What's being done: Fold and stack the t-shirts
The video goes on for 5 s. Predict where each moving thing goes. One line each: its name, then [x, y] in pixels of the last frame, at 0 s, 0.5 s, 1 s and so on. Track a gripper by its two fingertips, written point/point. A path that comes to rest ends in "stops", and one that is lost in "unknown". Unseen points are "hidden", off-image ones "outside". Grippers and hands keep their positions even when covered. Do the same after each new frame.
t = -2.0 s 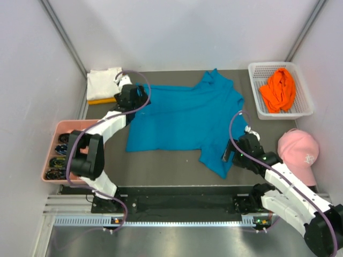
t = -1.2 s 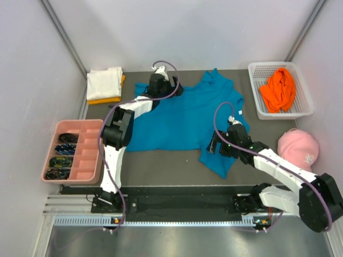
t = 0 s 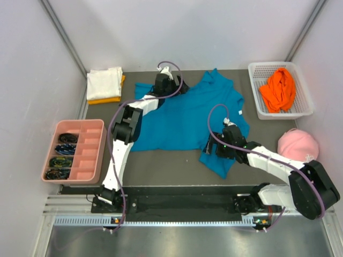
robot's left gripper: [177, 91]/[188, 88] [173, 87]/[184, 83] [168, 82]/[178, 77] [165, 84]/[175, 79] [153, 78]/[165, 73] [148, 133]/[162, 129] [138, 137]/[154, 133] [123, 142]/[139, 136] [124, 152]/[135, 147] [124, 151]/[132, 147] [127, 147]/[130, 145]
robot's right gripper: [204, 151]/[219, 154] [204, 150]/[219, 154] [203, 150]/[218, 154] [203, 149]/[218, 153] [206, 146]/[222, 149] [216, 132]/[233, 136] [215, 134]/[232, 138] [213, 134]/[229, 138] [213, 133]/[229, 137] [213, 137]/[230, 140] [214, 137]/[231, 141]

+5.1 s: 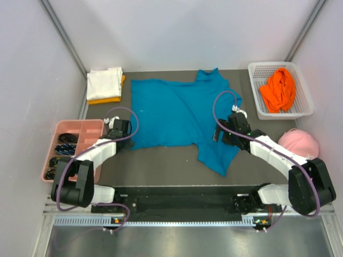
robot's left gripper: [128, 147]/[130, 146] [129, 147]/[129, 147] [131, 148]/[131, 148] [131, 147]/[131, 147] [131, 147]/[131, 147] [131, 147]/[131, 147] [131, 146]/[131, 146] [128, 141]/[128, 141] [121, 140]/[121, 140] [115, 139]/[115, 139] [115, 140]/[115, 140]
robot's right gripper: [214, 137]/[231, 141] [216, 141]/[233, 145] [216, 160]/[233, 164] [221, 169]/[232, 173] [221, 169]/[229, 172] [221, 170]/[227, 172] [223, 171]/[223, 171] [228, 168]/[228, 168] [236, 166]/[236, 166] [242, 162]/[242, 162] [239, 145]/[239, 145]

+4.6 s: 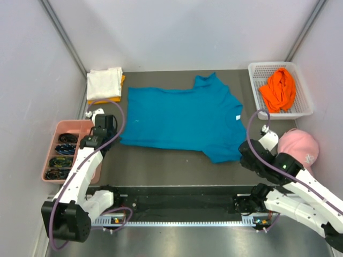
teal t-shirt: [189, 119] [186, 116] [186, 113] [185, 111] stops
robot's left gripper: [115, 140]/[115, 140] [115, 140]/[115, 140] [116, 129]/[116, 129] [117, 123]/[117, 123] [119, 116]/[119, 116] [124, 116]/[124, 116] [126, 115]/[126, 115] [127, 114]/[127, 114] [120, 115]/[133, 108] [118, 110]/[132, 102] [166, 112]/[182, 111]
robot's right gripper: [243, 157]/[243, 157] [237, 138]/[237, 138] [239, 118]/[239, 118] [235, 107]/[235, 107] [233, 99]/[233, 99] [232, 97]/[232, 97] [230, 96]/[230, 96] [228, 96]/[228, 96] [221, 94]/[232, 96] [223, 102]/[236, 105] [228, 121]/[241, 125]

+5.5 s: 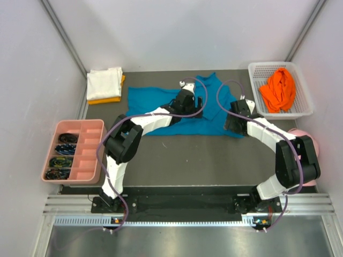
robot's left gripper: [188, 112]/[202, 113] [203, 114]/[215, 115] [207, 117]/[217, 118] [208, 120]/[217, 121] [208, 120]/[216, 121] [210, 120]/[210, 120] [209, 119]/[209, 119] [205, 114]/[205, 114] [204, 111]/[204, 111] [178, 104]/[189, 103] [155, 106]/[170, 103]
robot's right gripper: [228, 128]/[241, 132] [232, 130]/[244, 135] [237, 125]/[248, 131] [236, 124]/[248, 131] [236, 124]/[248, 130] [236, 124]/[248, 130] [236, 124]/[247, 130] [235, 124]/[247, 130] [232, 122]/[243, 128] [216, 117]/[227, 122] [204, 115]/[214, 120]

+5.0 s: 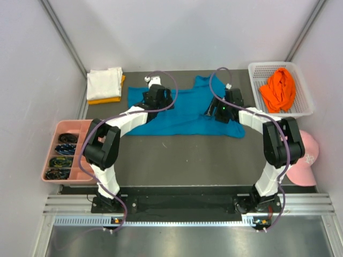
robot's left gripper: [156, 105]/[171, 103] [151, 109]/[166, 106] [150, 110]/[165, 107] [150, 110]/[165, 107] [150, 111]/[165, 108] [150, 113]/[164, 110] [150, 113]/[164, 110] [150, 114]/[164, 111] [140, 117]/[156, 114] [124, 133]/[140, 127] [122, 133]/[137, 127]
robot's right gripper: [204, 114]/[214, 119] [200, 113]/[209, 118] [200, 114]/[209, 119] [202, 115]/[208, 118] [206, 117]/[206, 117] [205, 109]/[205, 109] [199, 104]/[203, 106] [198, 98]/[206, 101] [217, 108]/[228, 111] [230, 130]/[241, 135] [238, 134]/[247, 140]

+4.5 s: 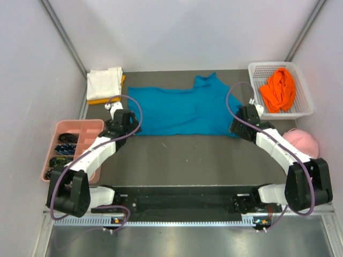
teal t-shirt: [186, 109] [186, 109] [186, 109] [186, 109] [186, 109] [186, 109] [186, 109] [186, 110] [188, 115] [189, 123] [189, 128]
robot's left gripper: [122, 133]/[137, 127] [122, 133]/[137, 127] [121, 133]/[136, 127] [121, 133]/[136, 127] [119, 136]/[133, 130] [121, 136]/[129, 132] [122, 135]/[130, 131] [126, 131]/[126, 131] [125, 137]/[125, 137] [121, 140]/[121, 140] [113, 150]/[124, 142]
robot's right gripper: [233, 130]/[244, 135] [237, 135]/[246, 140] [235, 133]/[244, 138] [241, 133]/[241, 133] [241, 133]/[241, 133] [240, 133]/[240, 133] [240, 133]/[240, 133] [240, 134]/[240, 134] [245, 139]/[245, 139] [247, 150]/[247, 150] [244, 150]/[253, 155]

